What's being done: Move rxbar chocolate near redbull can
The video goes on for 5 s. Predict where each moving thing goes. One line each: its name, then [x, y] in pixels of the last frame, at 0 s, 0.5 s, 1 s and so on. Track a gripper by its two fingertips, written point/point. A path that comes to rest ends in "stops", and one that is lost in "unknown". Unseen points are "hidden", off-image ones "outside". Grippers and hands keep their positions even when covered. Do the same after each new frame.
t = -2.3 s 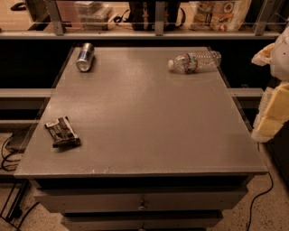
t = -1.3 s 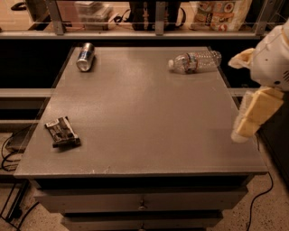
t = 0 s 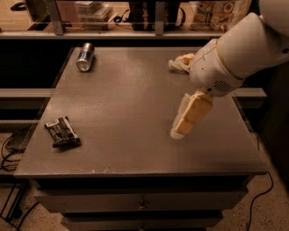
robot gripper: [175, 136]/[172, 65] [149, 138]/[149, 72] [123, 139]/[126, 79] [119, 141]/[121, 81] [108, 145]/[109, 88] [97, 150]/[96, 95] [86, 155]/[84, 101] [76, 157]/[74, 104] [66, 159]/[64, 107] [58, 159]/[57, 111] [55, 152]/[54, 113]

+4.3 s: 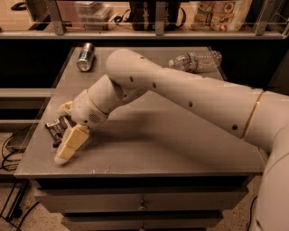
black rxbar chocolate bar: [63, 133] [62, 132] [61, 132] [61, 131] [61, 131] [70, 123] [99, 97] [89, 110] [89, 117] [92, 118] [95, 107]
robot gripper: [59, 161]/[58, 110] [56, 154]/[55, 112] [52, 147]/[52, 115] [51, 144]/[52, 116] [51, 144]/[52, 116] [62, 136]/[62, 108] [95, 111]/[92, 83] [82, 124]/[82, 97] [81, 130]/[82, 103] [83, 129]/[86, 104] [87, 118]/[89, 93]

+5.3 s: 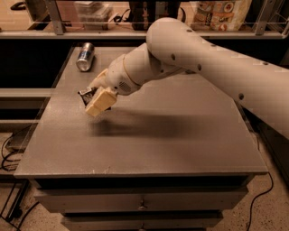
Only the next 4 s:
black rxbar chocolate bar: [94, 100] [100, 98] [111, 89] [115, 75] [116, 68] [114, 68] [107, 64] [104, 62] [102, 65]
robot gripper: [88, 112]/[89, 86] [93, 110]/[96, 84] [101, 99]/[108, 75] [104, 85]/[114, 62] [105, 76]/[116, 55] [101, 75]/[114, 55] [95, 70]/[109, 52] [92, 69]/[106, 52] [90, 70]/[102, 55]

